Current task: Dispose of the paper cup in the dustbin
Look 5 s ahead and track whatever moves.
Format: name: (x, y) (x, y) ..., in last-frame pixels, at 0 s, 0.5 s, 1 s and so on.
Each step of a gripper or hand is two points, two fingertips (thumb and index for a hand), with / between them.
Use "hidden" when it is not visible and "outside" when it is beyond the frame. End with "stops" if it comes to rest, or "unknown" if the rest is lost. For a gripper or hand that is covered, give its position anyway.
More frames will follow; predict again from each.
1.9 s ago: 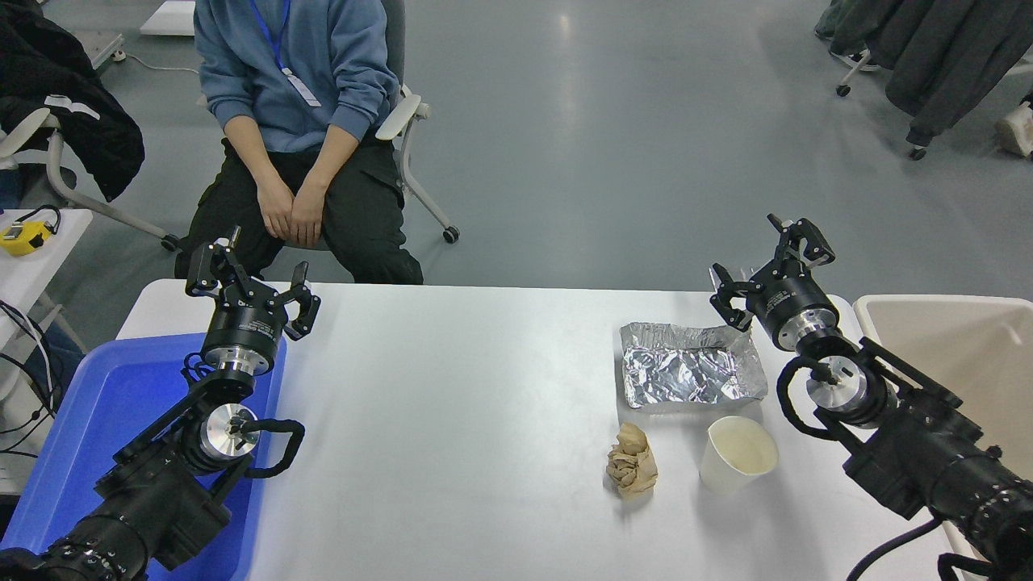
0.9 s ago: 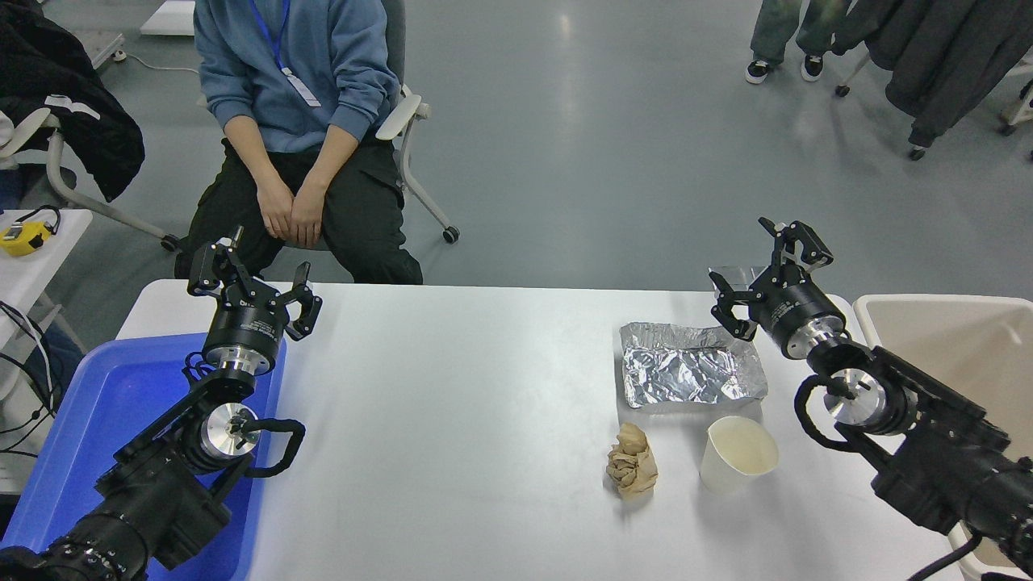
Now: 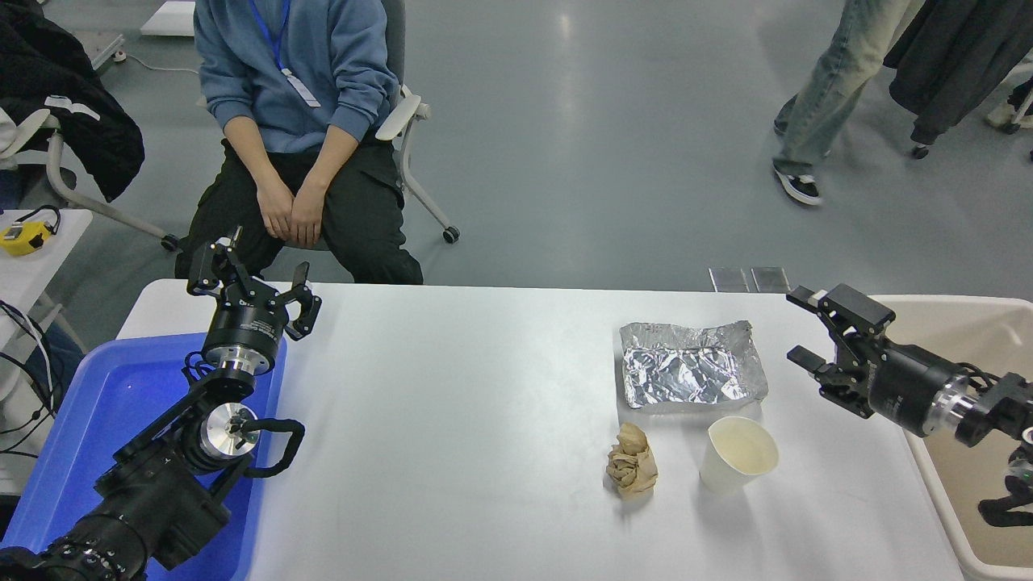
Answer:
white paper cup: (738, 454) (738, 454) (738, 454) (738, 454) (738, 454) (737, 454) (745, 456) (751, 453) (775, 421) (863, 332) (973, 244)
left hand of seated person: (292, 223)/(286, 240) (292, 219)/(287, 236) (300, 210)/(296, 228) (302, 203)/(300, 221) (283, 175)/(279, 190) stops
right hand of seated person: (294, 226)/(299, 245) (294, 221)/(299, 239) (328, 130)/(341, 155) (329, 116)/(342, 137) (237, 26)/(232, 36) outside outside outside outside outside (211, 13)/(203, 20)
robot's right gripper: (790, 282)/(785, 337) (778, 376)/(810, 397) (759, 396)/(795, 398) (724, 402)/(758, 403) (733, 428)/(769, 420) (735, 443)/(771, 431) (741, 447)/(758, 439) (748, 444)/(748, 444) (760, 429)/(760, 429) (858, 331)/(858, 331) (1003, 223)/(1003, 223)

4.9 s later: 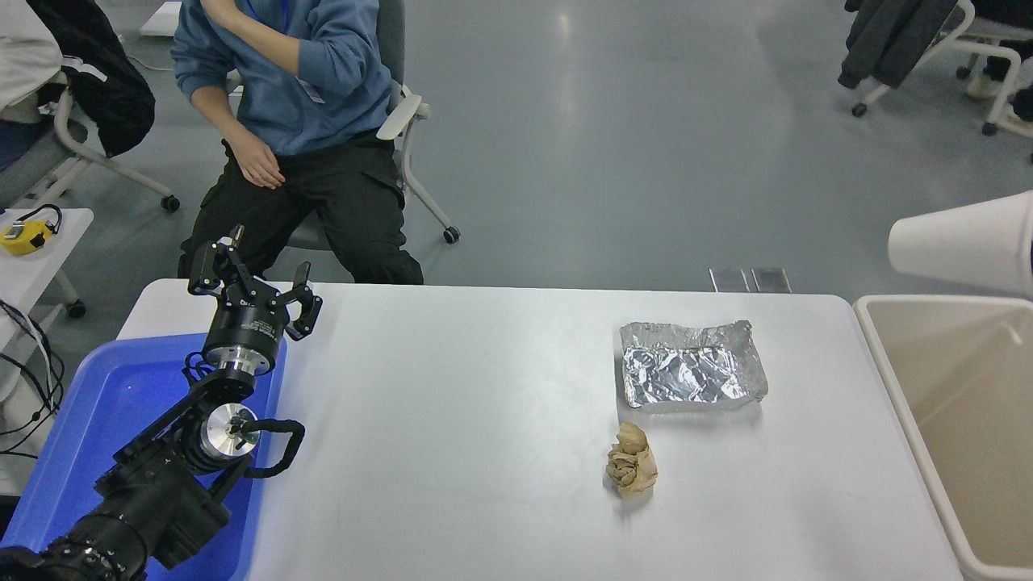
white paper cup: (973, 244) hidden hidden hidden (1018, 381) (988, 405) hidden hidden hidden hidden hidden
left hand of seated person: (279, 174)/(276, 189) (283, 175)/(278, 189) (286, 176)/(279, 189) (275, 166)/(269, 178) (266, 157)/(259, 168) stops
right hand of seated person: (210, 0)/(202, 5) (215, 68)/(210, 80) (220, 123)/(216, 140) (212, 115)/(208, 132) (204, 107)/(200, 124) stops
bystander's hand: outside outside (11, 112)/(45, 141) (25, 148)/(44, 179) (37, 181)/(43, 212) (38, 199)/(41, 219) (36, 183)/(40, 205) (12, 129)/(18, 150) outside outside outside
robot's right gripper: (972, 238)/(972, 238) outside outside outside outside (1010, 405)/(992, 447) outside/(1001, 467) outside/(1007, 396) (943, 264)/(912, 325) (807, 205)/(792, 270) (737, 165)/(728, 232)

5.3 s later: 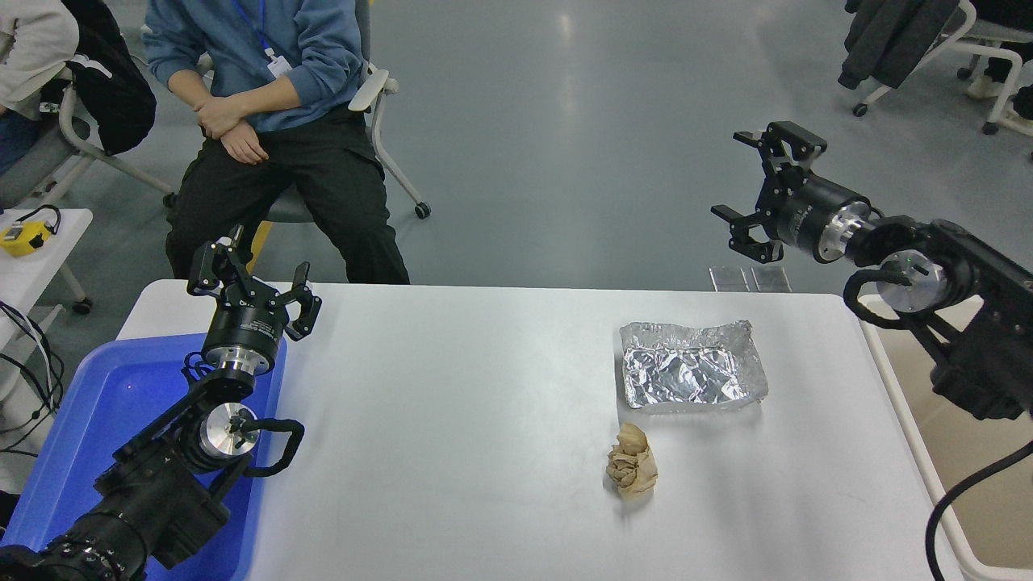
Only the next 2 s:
robot's right gripper: (739, 129)/(716, 198) (732, 146)/(690, 206) (754, 177)/(701, 227) (764, 221)/(715, 269) unknown

